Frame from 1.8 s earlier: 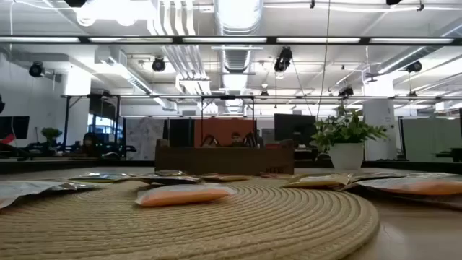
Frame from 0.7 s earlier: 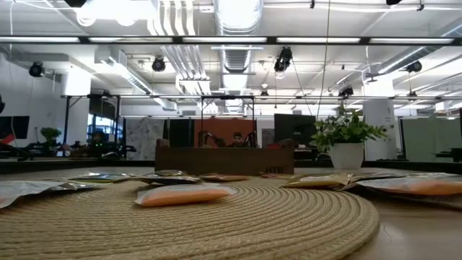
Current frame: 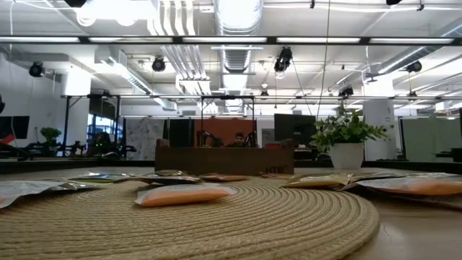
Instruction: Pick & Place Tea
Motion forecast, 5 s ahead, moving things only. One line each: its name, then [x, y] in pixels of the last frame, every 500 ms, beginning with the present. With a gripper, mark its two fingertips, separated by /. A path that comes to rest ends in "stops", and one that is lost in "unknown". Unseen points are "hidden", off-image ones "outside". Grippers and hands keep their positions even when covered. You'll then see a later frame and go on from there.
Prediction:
yellow tea packet: [390, 176] [390, 176] [390, 176] [390, 176] [390, 176] [390, 176] [390, 176] [392, 176] [394, 176] [392, 173] [377, 157]
gold foil packet: [319, 181] [319, 181] [319, 181] [319, 181] [319, 181] [319, 181] [319, 181] [319, 181] [318, 180] [317, 177] [307, 176]
orange powder packet: [413, 186] [413, 186] [413, 186] [413, 186] [413, 186] [413, 186] [413, 186] [413, 186] [411, 186] [403, 186] [386, 183]
orange powder packet: [420, 195] [420, 195] [420, 195] [420, 195] [420, 195] [420, 195] [420, 195] [420, 195] [419, 195] [412, 195] [394, 190]
robot's left gripper: outside outside outside outside outside outside outside outside [173, 32]/[176, 21] [174, 52]/[178, 42] [175, 52]/[178, 42]
robot's right gripper: outside outside outside [338, 68]/[339, 69] [379, 109]/[380, 112] [410, 109]/[412, 114] [392, 119]/[405, 141] [398, 140]/[412, 162] [400, 167]/[410, 189] [392, 179]/[394, 182] [379, 152]/[379, 152]

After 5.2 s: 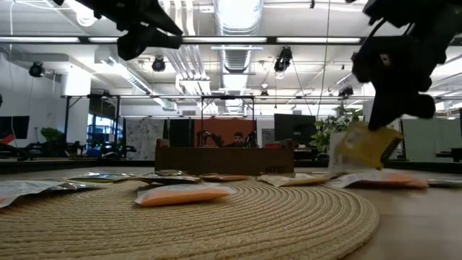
yellow tea packet: [368, 145] [393, 148] [417, 168] [408, 165] [411, 176] [407, 175] [401, 175] [379, 173] [356, 172] [346, 172] [340, 173]
robot's left gripper: [180, 45]/[183, 34] [197, 39]/[199, 25] [200, 42]/[203, 28] [200, 46]/[204, 32] [200, 46]/[204, 32] [200, 46]/[204, 33] [200, 46]/[204, 32] [199, 48]/[202, 35] [233, 92]/[237, 78] [293, 118]/[299, 103] [307, 152]/[316, 140]
robot's right gripper: [372, 130]/[372, 131] [392, 134]/[392, 134] [412, 153]/[412, 156] [377, 126]/[377, 126] [444, 149]/[444, 153] [432, 166]/[436, 175] [433, 172]/[437, 180] [408, 182]/[414, 192] [381, 175]/[389, 184] [363, 171]/[371, 180] [351, 164]/[360, 174]

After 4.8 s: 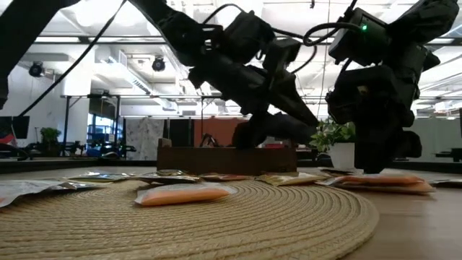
yellow tea packet: [344, 173] [336, 173] [334, 173] [334, 173] [331, 173] [330, 173] [332, 170] [334, 162] [300, 142] [318, 168] [321, 173]
wooden tea box: [227, 159] [203, 160] stops
robot's left gripper: [308, 148]/[317, 134] [276, 159]/[285, 157] [298, 150]/[306, 148] [310, 159]/[316, 162] [306, 168]/[312, 175] [300, 169]/[304, 176] [308, 161]/[310, 164] [307, 160]/[307, 160] [276, 113]/[276, 113] [267, 99]/[267, 99] [290, 103]/[296, 100]
robot's right gripper: [360, 170]/[369, 179] [349, 164]/[357, 174] [348, 158]/[356, 169] [329, 153]/[338, 160] [333, 167]/[342, 175] [337, 169]/[343, 175] [337, 165]/[341, 171] [330, 154]/[334, 160] [330, 105]/[334, 112] [334, 114]/[339, 120] [346, 156]/[358, 162]

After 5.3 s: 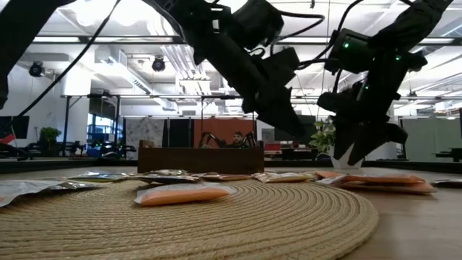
yellow tea packet: [321, 173] [321, 173] [321, 173] [323, 173] [332, 172] [334, 166] [323, 139] [307, 84] [287, 48] [265, 6] [264, 4]
robot's left gripper: [297, 133]/[303, 132] [305, 144]/[310, 144] [299, 150]/[305, 150] [308, 147]/[314, 148] [309, 175]/[315, 178] [307, 176]/[314, 178] [290, 122]/[298, 123] [263, 33]/[271, 25] outside [243, 14]/[245, 1] [251, 17]/[252, 3]
robot's right gripper: [337, 161]/[350, 166] [327, 174]/[339, 180] [335, 166]/[344, 174] [336, 167]/[345, 175] [338, 170]/[347, 178] [326, 161]/[330, 166] [328, 146]/[328, 146] [310, 81]/[310, 81] [291, 46]/[291, 46] [271, 5]/[271, 5] [272, 1]/[272, 1]

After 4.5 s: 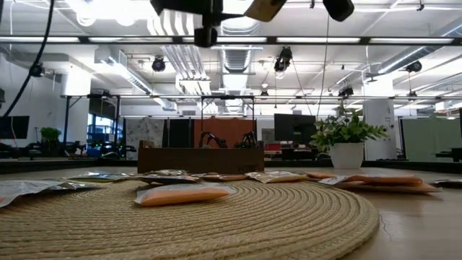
yellow tea packet: [265, 6] [264, 4] [263, 1] [262, 1] [260, 0] [257, 21] [251, 56] [246, 61] [226, 71] [221, 80] [217, 78]
robot's left gripper: [243, 14]/[245, 1] [251, 17]/[252, 3] [258, 26]/[259, 12] [265, 11]/outside [265, 5]/[264, 0] [265, 9]/[265, 7] [249, 61]/[249, 60] [242, 59]/[242, 58] [223, 76]/[223, 75] [221, 78]/[221, 77] [215, 81]/[216, 80]
robot's right gripper: [271, 5]/[271, 5] [272, 1]/[272, 1] outside outside [271, 2]/[270, 2] [270, 1]/outside [294, 10]/[298, 10] [275, 42]/[277, 52] [252, 56]/[254, 66] [227, 63]/[230, 74] [226, 66]/[229, 75]

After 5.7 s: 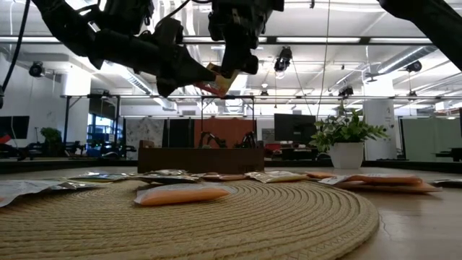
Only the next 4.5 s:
yellow tea packet: [217, 80] [217, 93] [214, 115] [209, 132] [208, 137] [212, 141] [216, 144] [220, 146] stops
wooden tea box: [201, 160] [201, 160] [201, 160] [201, 160] [202, 160] [207, 160] [219, 160] stops
robot's left gripper: [215, 80]/[215, 78] [195, 101]/[199, 94] [148, 111]/[154, 107] [133, 134]/[141, 130] [140, 138]/[149, 134] [154, 143]/[162, 137] [164, 137]/[171, 131] [161, 136]/[169, 131] [162, 135]/[170, 129] [164, 128]/[171, 121]
robot's right gripper: [223, 72]/[224, 72] [224, 78]/[224, 78] [217, 107]/[217, 107] [212, 119]/[212, 119] [213, 132]/[213, 132] [214, 133]/[214, 133] [218, 135]/[218, 135] [222, 136]/[222, 136] [220, 136]/[221, 136] [217, 121]/[219, 121]

